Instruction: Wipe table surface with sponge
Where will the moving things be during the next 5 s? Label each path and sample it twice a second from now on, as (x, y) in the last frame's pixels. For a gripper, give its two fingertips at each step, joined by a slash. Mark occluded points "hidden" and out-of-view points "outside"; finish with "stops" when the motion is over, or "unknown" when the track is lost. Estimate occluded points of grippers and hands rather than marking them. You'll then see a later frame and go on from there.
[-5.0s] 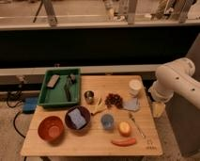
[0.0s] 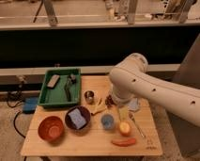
robot's right gripper: (121, 119)/(109, 95) (115, 119)/(103, 96) (111, 121)/(99, 97) (105, 121)/(93, 98) (100, 122)/(88, 98) (96, 121)/(83, 99) (91, 121)/(77, 100) (88, 118)/(69, 103) (86, 116)/(64, 106) (84, 112)/(62, 106) (79, 111)/(68, 109)

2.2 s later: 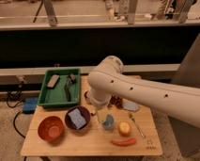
robot's right gripper: (99, 121)/(87, 98) (93, 121)/(79, 99) (89, 121)/(74, 101) (86, 117)/(65, 105) (85, 114)/(63, 106) (81, 111)/(64, 107) (82, 112)/(68, 109) (86, 114)/(70, 110) (86, 117)/(70, 114) (85, 119)/(71, 116) (79, 118)/(76, 118)

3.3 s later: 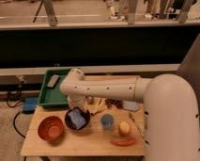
blue sponge: (77, 118) (78, 119) (79, 119) (80, 120) (81, 120) (82, 121) (83, 121) (84, 122) (85, 122) stops
purple bowl: (78, 119) (79, 119) (80, 119) (81, 119) (82, 119) (83, 120) (84, 120) (85, 120) (86, 120) stops
robot's right gripper: (85, 113)/(69, 109) (86, 116)/(70, 113) (86, 118)/(70, 115) (81, 119)/(74, 117) (78, 118)/(77, 118) (79, 117)/(78, 117) (80, 118)/(79, 117) (79, 118)/(78, 118) (79, 119)/(77, 119) stops

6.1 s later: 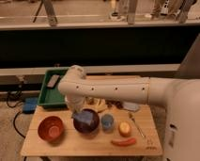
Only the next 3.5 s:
blue sponge: (83, 117) (84, 121) (86, 125) (87, 129) (89, 133) (89, 139) (88, 144) (89, 144)
purple bowl: (86, 122) (84, 120) (83, 119) (81, 117) (79, 116) (78, 115) stops
robot's right gripper: (75, 113)/(73, 113) (88, 121)/(87, 120) (97, 136)/(96, 135) (95, 136)/(94, 135) (86, 127)/(85, 126) (84, 132)/(82, 132) (82, 137)/(81, 136) (83, 137)/(81, 136)

